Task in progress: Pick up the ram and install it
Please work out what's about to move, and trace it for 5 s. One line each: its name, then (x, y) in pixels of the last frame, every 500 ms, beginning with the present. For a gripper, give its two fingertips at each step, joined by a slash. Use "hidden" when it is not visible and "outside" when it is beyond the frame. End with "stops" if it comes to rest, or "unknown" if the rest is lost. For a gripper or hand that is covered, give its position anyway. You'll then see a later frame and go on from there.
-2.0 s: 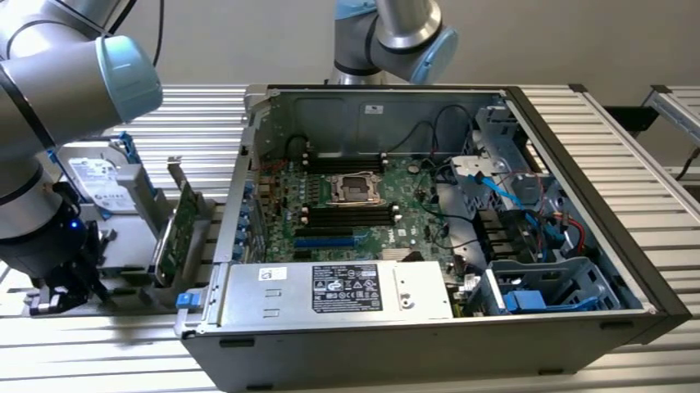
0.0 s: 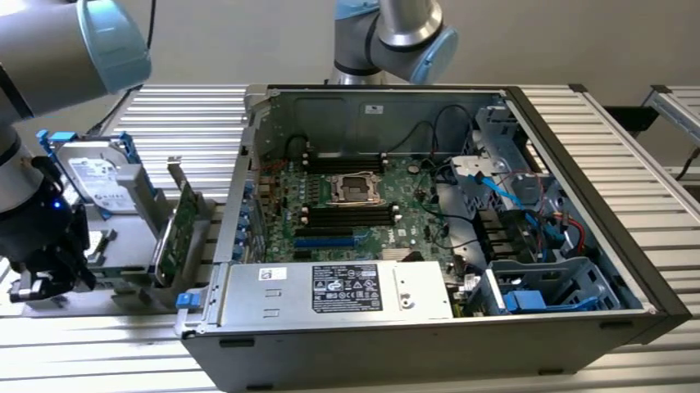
green RAM stick: (72, 284) (69, 273) (66, 262) (63, 251) (65, 241) (75, 232) (85, 223) (93, 214) (101, 204) (109, 195) (117, 185)
gripper: (87, 287)/(86, 290) (79, 279)/(78, 281) (78, 268)/(77, 271) (77, 257)/(76, 260) (80, 245)/(79, 247) (86, 234)/(85, 236) (98, 225)/(97, 228) (110, 217)/(109, 220) (118, 208)/(117, 211) (127, 198)/(126, 201) (135, 187)/(135, 189)

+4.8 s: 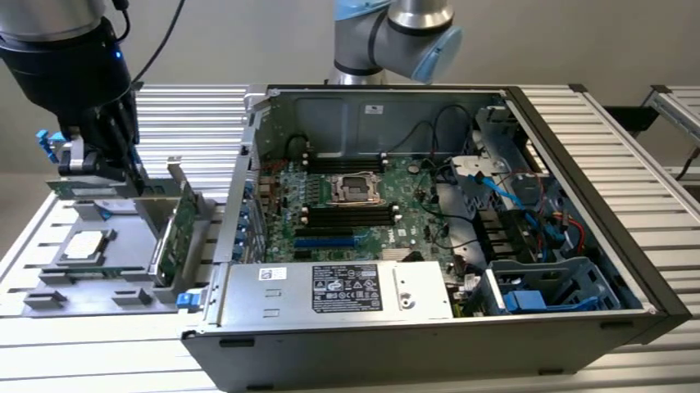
green RAM stick: (114, 189) (122, 179) (130, 168) (139, 158) (151, 151) (166, 147) (181, 143) (197, 140) (213, 137) (230, 135) (247, 134)
gripper: (132, 191)/(131, 194) (140, 180)/(139, 182) (146, 169)/(145, 172) (154, 160)/(153, 162) (167, 154)/(166, 156) (182, 149)/(181, 151) (197, 145)/(196, 147) (212, 141)/(212, 143) (228, 138)/(228, 140) (244, 137)/(244, 139) (260, 136)/(260, 138)

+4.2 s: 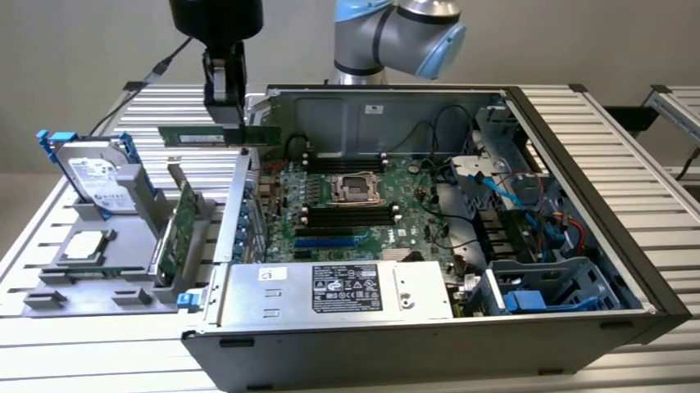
green RAM stick: (220, 136) (236, 135) (254, 133) (272, 132) (289, 129) (303, 125) (315, 123) (325, 121) (335, 122) (347, 122) (357, 121)
gripper: (234, 138)/(234, 140) (250, 136)/(250, 139) (267, 135)/(267, 138) (285, 134)/(285, 137) (303, 132)/(303, 134) (316, 127)/(316, 129) (328, 123)/(328, 125) (336, 123)/(337, 125) (343, 123)/(344, 125) (358, 123)/(359, 125) (368, 122)/(369, 124)

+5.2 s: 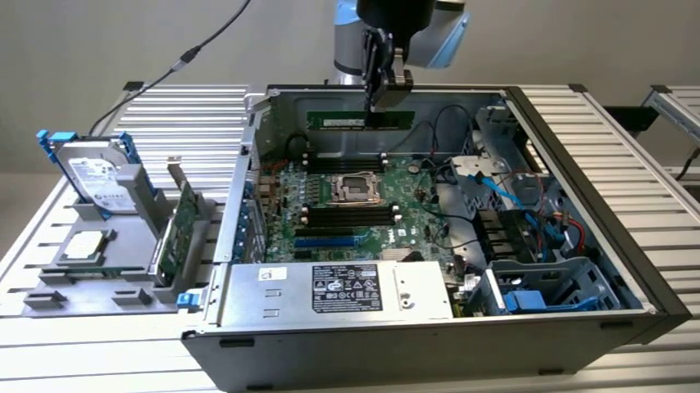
green RAM stick: (361, 120) (361, 119) (360, 119) (360, 118) (360, 118) (360, 120) (359, 125) (358, 130) (358, 136) (357, 142) (357, 147)
gripper: (371, 121)/(371, 123) (371, 120)/(371, 122) (370, 119)/(370, 120) (370, 118)/(370, 120) (370, 118)/(370, 120) (370, 119)/(370, 120) (369, 125)/(370, 126) (369, 131)/(369, 132) (368, 137)/(369, 138) (367, 142)/(368, 144) (366, 147)/(367, 149)

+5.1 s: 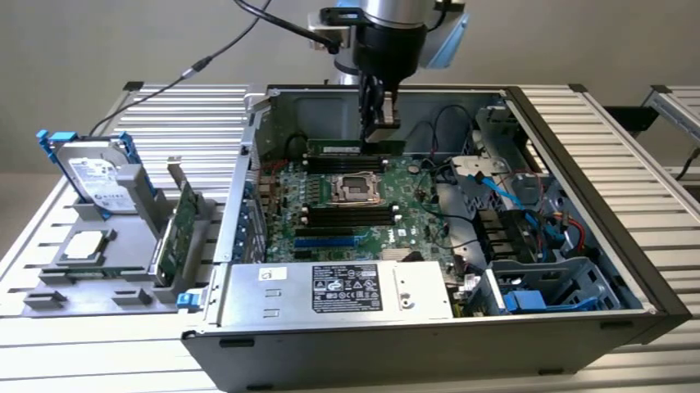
green RAM stick: (357, 148) (356, 155) (355, 161) (355, 167) (354, 174) (354, 179) (354, 184) (353, 189) (353, 194) (352, 198) (352, 202)
gripper: (366, 148)/(367, 150) (366, 156)/(367, 158) (367, 164)/(367, 166) (366, 170)/(366, 172) (365, 175)/(365, 177) (364, 180)/(365, 182) (364, 184)/(364, 186) (363, 189)/(363, 191) (362, 193)/(362, 195) (362, 197)/(362, 199) (361, 202)/(361, 203)

